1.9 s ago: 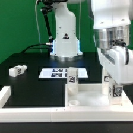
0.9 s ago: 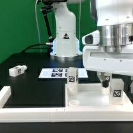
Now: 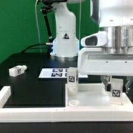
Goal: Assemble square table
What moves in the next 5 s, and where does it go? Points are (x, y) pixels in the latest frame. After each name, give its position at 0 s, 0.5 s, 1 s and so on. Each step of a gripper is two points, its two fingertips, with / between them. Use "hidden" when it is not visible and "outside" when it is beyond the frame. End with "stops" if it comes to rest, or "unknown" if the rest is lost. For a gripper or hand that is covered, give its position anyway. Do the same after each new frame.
white square tabletop: (94, 98) (94, 98) (94, 98) (94, 98) (94, 98) (94, 97) (94, 98) (94, 98) (93, 97) (92, 97) (91, 97)
white table leg with tags: (116, 93) (116, 93) (116, 93) (116, 93) (116, 93) (116, 93) (116, 93) (116, 93) (114, 93) (112, 93) (111, 93)
gripper: (111, 91)/(123, 91) (109, 89)/(117, 92) (110, 88)/(112, 92) (110, 85)/(122, 92) (106, 90)/(128, 94) (109, 90)/(132, 92) (113, 91)/(123, 92) (114, 90)/(120, 94) (117, 91)/(116, 95) (114, 90)/(112, 96) (120, 76)/(118, 83)

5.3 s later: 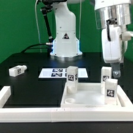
gripper: (120, 69)/(118, 75) (120, 70)/(118, 76) (98, 65)/(99, 68) (75, 59)/(81, 60) (60, 62)/(72, 63) (33, 59)/(49, 59) (31, 59)/(46, 59) (14, 58)/(25, 58) (15, 59)/(26, 59) (7, 63)/(17, 64) (9, 67)/(19, 69)

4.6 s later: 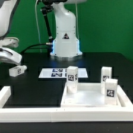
white table leg with tags: (18, 71) (18, 71) (18, 71) (19, 71) (18, 67) (15, 59) (22, 54) (35, 54) (54, 62) (65, 68) (69, 80)
gripper: (7, 63)/(17, 64) (11, 68)/(20, 70) (14, 70)/(20, 71) (15, 70)/(19, 71) (14, 69)/(19, 70) (12, 52)/(18, 53) (17, 52)/(24, 52) (28, 51)/(36, 52) (49, 58)/(57, 59) (64, 63)/(73, 64) (70, 76)/(79, 78)

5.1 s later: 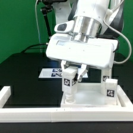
white table leg with tags: (111, 93) (111, 93) (111, 93) (111, 92) (111, 92) (111, 92) (111, 92) (112, 91) stops
white table leg with tags: (70, 83) (71, 86) (72, 87) (72, 88) (73, 89) (73, 89) (73, 89) (74, 88) stops
white table leg with tags: (72, 80) (72, 80) (72, 80) (70, 80) stops
white table leg with tags: (106, 80) (106, 80) (105, 80) (104, 80) (103, 80) (103, 80) (103, 80) (103, 79) stops
gripper: (68, 77)/(77, 79) (68, 79)/(77, 82) (68, 83)/(78, 86) (69, 85)/(78, 87) (63, 83)/(84, 89) (62, 78)/(84, 83) (60, 75)/(82, 79) (51, 75)/(72, 80) (60, 73)/(82, 77) (61, 77)/(82, 81) (65, 78)/(77, 80)

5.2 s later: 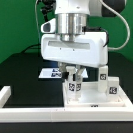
white square tabletop: (91, 95) (91, 96) (92, 97) (92, 98) (92, 98) (91, 97) (88, 97) (87, 97) (86, 97) stops
white table leg with tags: (113, 90) (113, 91) (113, 93) (114, 93) (114, 93) (112, 93) (108, 93) (107, 93) (107, 93) stops
white table leg with tags: (74, 88) (72, 89) (72, 90) (74, 91) (75, 91) (73, 90) (68, 89) (68, 90) (67, 91) (66, 92) (66, 92)
white table leg with tags: (70, 80) (71, 80) (72, 81) (72, 81) (72, 81) (71, 80) (71, 80) (69, 80) (66, 80) (65, 81) (65, 81)
white table leg with tags: (103, 79) (104, 80) (105, 81) (106, 81) (106, 81) (106, 81) (106, 81) (103, 81) (100, 81) (98, 81) (98, 81)
gripper: (67, 78)/(75, 80) (63, 79)/(67, 81) (63, 79)/(61, 82) (69, 78)/(74, 83) (67, 79)/(84, 85) (63, 82)/(85, 86) (64, 81)/(73, 83) (61, 83)/(68, 87) (65, 84)/(68, 88) (67, 84)/(66, 87) (67, 82)/(76, 91)

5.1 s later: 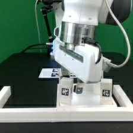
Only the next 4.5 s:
white square tabletop: (85, 98) (85, 98) (90, 98) (94, 98) stops
white table leg with tags: (106, 93) (106, 93) (111, 93) (116, 93) stops
white table leg with tags: (66, 92) (66, 92) (71, 92) (74, 92) (73, 92) (74, 92) stops
white table leg with tags: (65, 81) (65, 81) (69, 81) (73, 81) stops
white table leg with tags: (98, 81) (98, 81) (103, 81) (107, 81) stops
gripper: (66, 82)/(77, 91) (58, 84)/(77, 90) (63, 85)/(87, 88) (69, 86)/(78, 88) (68, 86)/(73, 89) (77, 87)/(73, 90) (79, 84)/(80, 90) (72, 85)/(83, 90) (68, 87)/(84, 90) (72, 88)/(78, 90)

